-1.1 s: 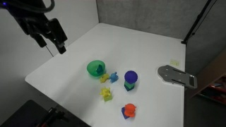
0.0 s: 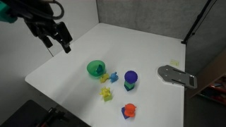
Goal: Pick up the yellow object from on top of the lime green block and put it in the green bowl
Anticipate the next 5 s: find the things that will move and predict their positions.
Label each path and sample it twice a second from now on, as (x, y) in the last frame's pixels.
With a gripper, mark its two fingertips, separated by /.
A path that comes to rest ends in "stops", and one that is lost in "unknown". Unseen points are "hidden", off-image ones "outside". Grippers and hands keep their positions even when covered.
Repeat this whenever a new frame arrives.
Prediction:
yellow spiky toy: (105, 92) (105, 92) (105, 92) (105, 92) (105, 92) (105, 92) (105, 92) (105, 92) (104, 88) (97, 77) (91, 66)
gripper: (68, 53)/(51, 48) (75, 60)/(60, 55) (82, 70)/(70, 64) (93, 79)/(82, 72) (102, 88)/(92, 81) (108, 94)/(99, 87) (107, 96)/(99, 90) (106, 94)/(102, 92) (104, 90)/(102, 88) (99, 77)/(97, 76) (90, 65)/(88, 64)

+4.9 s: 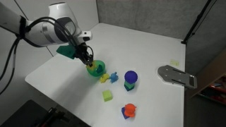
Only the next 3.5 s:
yellow spiky toy: (91, 66) (91, 63) (94, 71) stops
gripper: (91, 66)/(89, 65) (91, 63)/(89, 62) (94, 63)/(87, 60) (93, 61)/(84, 57) (95, 60)/(86, 54) (94, 52)/(83, 46) (95, 34)/(80, 28) (93, 26)/(77, 20)

